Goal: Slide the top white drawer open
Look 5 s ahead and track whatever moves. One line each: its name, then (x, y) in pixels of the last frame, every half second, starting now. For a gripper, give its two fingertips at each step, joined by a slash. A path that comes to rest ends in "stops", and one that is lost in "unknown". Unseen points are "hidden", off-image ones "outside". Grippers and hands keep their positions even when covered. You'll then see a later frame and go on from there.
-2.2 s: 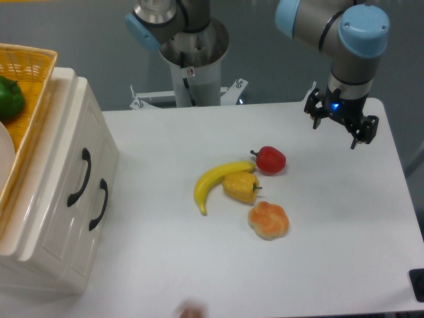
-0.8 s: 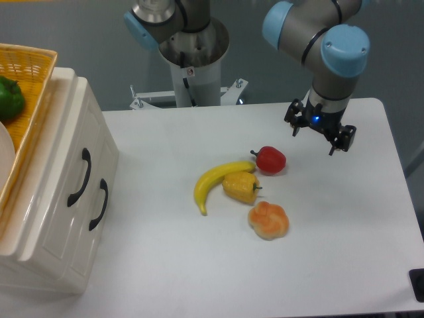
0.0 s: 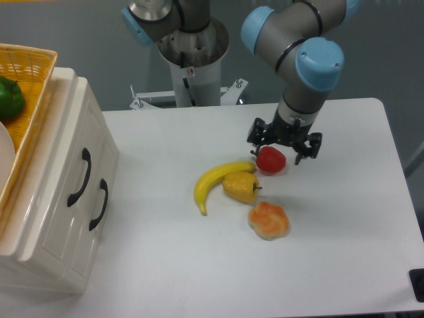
gripper: (296, 160)/(259, 151) (254, 169)/(217, 162) (217, 172)/(180, 167) (185, 178)/(146, 170) (165, 179)/(126, 170) (151, 180)/(111, 170) (142, 179)/(101, 172) (132, 181)/(92, 173) (128, 182)/(88, 173) (128, 182)/(87, 173) (123, 183)/(83, 174)

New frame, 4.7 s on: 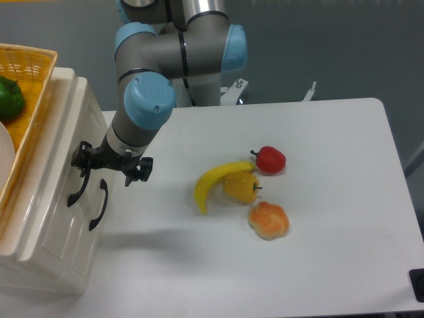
top white drawer: (66, 174) (66, 174) (66, 174) (66, 174) (66, 174) (69, 176) (71, 177) (74, 178) (77, 179) (80, 179) (84, 180)
gripper: (126, 181)/(86, 173) (123, 183)/(83, 174) (124, 183)/(84, 174) (123, 184)/(83, 175) (123, 183)/(83, 175) (131, 184)/(92, 176) (142, 185)/(102, 178) (153, 184)/(113, 179) (161, 184)/(121, 179) (167, 186)/(127, 182) (180, 186)/(140, 183)

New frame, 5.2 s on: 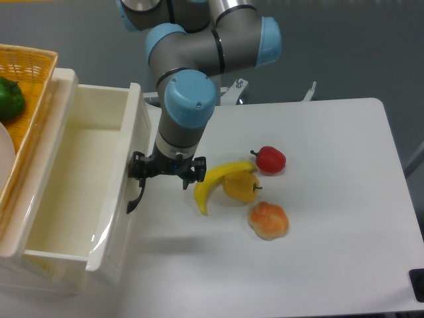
top white drawer: (85, 180) (89, 181) (91, 181) (94, 182) (95, 182) (94, 182) stops
gripper: (183, 185)/(143, 183) (191, 185)/(151, 183) (199, 185)/(160, 184) (201, 184)/(162, 184) (204, 185)/(165, 185) (199, 186)/(160, 185) (197, 188)/(158, 187) (194, 189)/(155, 187) (194, 187)/(156, 185) (213, 187)/(175, 185) (242, 184)/(202, 179)

